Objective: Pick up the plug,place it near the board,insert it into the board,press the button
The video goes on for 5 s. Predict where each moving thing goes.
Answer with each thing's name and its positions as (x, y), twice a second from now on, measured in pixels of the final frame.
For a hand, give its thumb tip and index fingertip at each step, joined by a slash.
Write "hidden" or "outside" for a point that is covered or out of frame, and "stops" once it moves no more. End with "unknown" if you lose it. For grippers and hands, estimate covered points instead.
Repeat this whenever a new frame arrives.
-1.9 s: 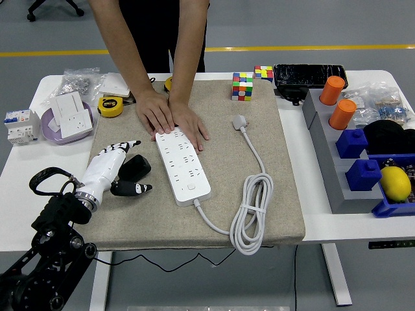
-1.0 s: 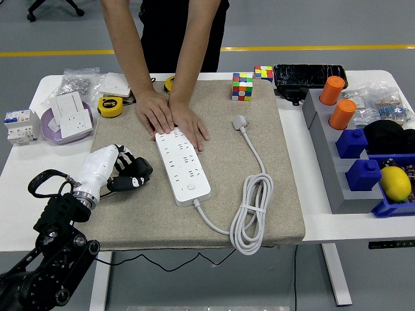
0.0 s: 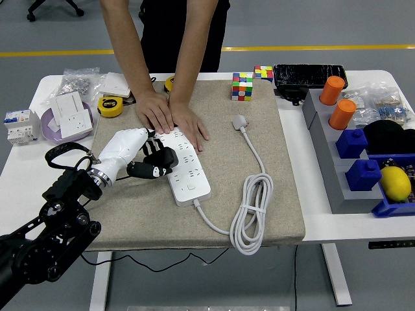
white and black robot hand: (171, 170)/(163, 150) (169, 173)/(161, 152) (168, 174)/(161, 153) (166, 175)/(162, 153) (169, 177)/(165, 140) (160, 148)/(149, 122) (154, 152)/(143, 140) (175, 174)/(160, 159) (184, 173)/(167, 152) (201, 181)/(186, 152) (201, 171)/(185, 140)

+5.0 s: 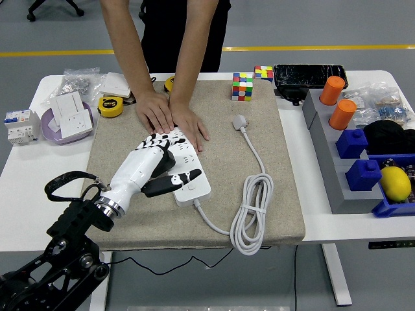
white and black robot hand: (201, 171)/(185, 140) (193, 182)/(176, 151) (195, 187)/(179, 157) (198, 185)/(183, 155) (211, 182)/(198, 148) (217, 203)/(210, 168) (183, 202)/(193, 182) (180, 203)/(191, 186) (181, 204)/(191, 186) (184, 192)/(195, 176) (190, 162)/(193, 148)

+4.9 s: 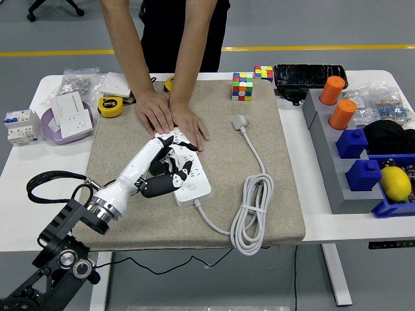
white and black robot hand: (191, 162)/(197, 150) (185, 163)/(179, 142) (188, 178)/(183, 156) (193, 196)/(202, 184) (185, 194)/(195, 187) (184, 198)/(195, 186) (183, 202)/(195, 181) (181, 203)/(193, 181) (180, 205)/(192, 185) (180, 208)/(192, 187) (185, 199)/(197, 177)

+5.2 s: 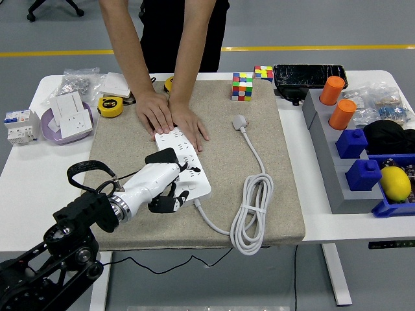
black power adapter plug: (162, 161) (162, 161) (162, 161) (162, 161) (162, 161) (162, 161) (156, 160) (140, 160) (137, 170) stops
white and black robot hand: (188, 192)/(200, 170) (211, 166)/(215, 158) (197, 150)/(191, 121) (179, 162)/(169, 130) (174, 173)/(165, 145) (171, 174)/(159, 150) (165, 173)/(152, 150) (150, 173)/(136, 152) (148, 181)/(136, 159) (138, 117)/(128, 105) (62, 83)/(94, 77)
human hand on the left: (170, 113)/(172, 129) (170, 113)/(172, 129) (170, 113)/(172, 129) (170, 113)/(172, 129) (170, 113)/(172, 129) (170, 113)/(172, 129) (170, 113)/(172, 129) (170, 113)/(172, 129) (170, 113)/(172, 129) (162, 84)/(163, 97) outside
human hand on the right: (152, 139)/(197, 153) (152, 139)/(197, 153) (152, 139)/(197, 153) (152, 139)/(197, 153) (152, 139)/(197, 153) (152, 139)/(197, 153) (152, 139)/(197, 153) (152, 139)/(197, 153) (152, 139)/(198, 153) (151, 139)/(197, 153) (184, 57)/(200, 80)

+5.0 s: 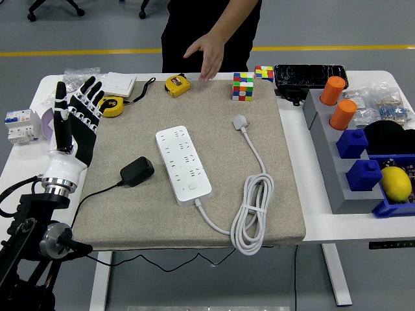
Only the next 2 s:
white and black robot hand: (62, 83)/(94, 77) (23, 102)/(62, 98) (26, 96)/(59, 94) (33, 98)/(65, 96) (43, 102)/(73, 101)

